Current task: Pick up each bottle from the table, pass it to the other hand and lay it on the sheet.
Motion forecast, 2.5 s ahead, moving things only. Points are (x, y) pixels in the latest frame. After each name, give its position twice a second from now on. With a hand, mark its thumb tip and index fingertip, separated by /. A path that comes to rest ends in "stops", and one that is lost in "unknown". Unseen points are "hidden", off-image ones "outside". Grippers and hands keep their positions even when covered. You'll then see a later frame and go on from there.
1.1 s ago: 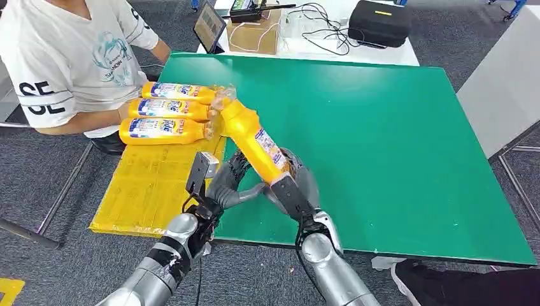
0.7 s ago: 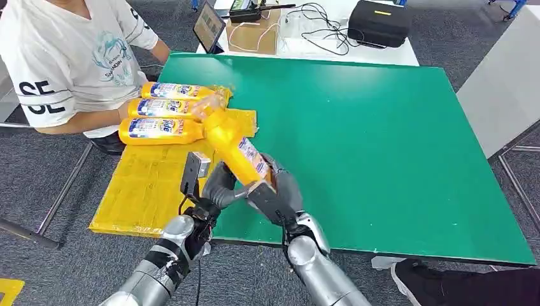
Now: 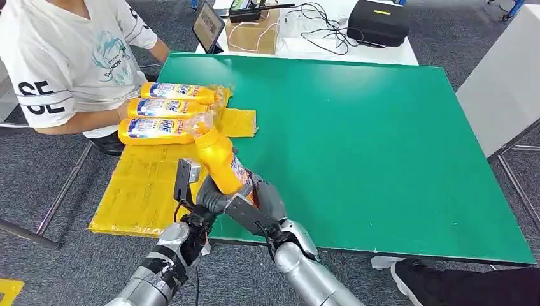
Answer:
orange detergent bottle: (223, 161) (213, 151) (189, 146) (172, 160) (157, 167) (156, 164)
left robot hand: (244, 189)/(217, 168) (238, 170)/(203, 152) (204, 162)/(180, 140) (174, 174)/(173, 147) (162, 177)/(167, 152) (162, 176)/(168, 147)
right robot hand: (229, 207)/(246, 171) (239, 210)/(264, 161) (261, 197)/(290, 147) (267, 189)/(298, 140) (263, 191)/(291, 141) (261, 193)/(287, 142)
human hand on the right: outside outside outside (518, 291)/(506, 295) (504, 285)/(488, 287) (515, 286)/(497, 283)

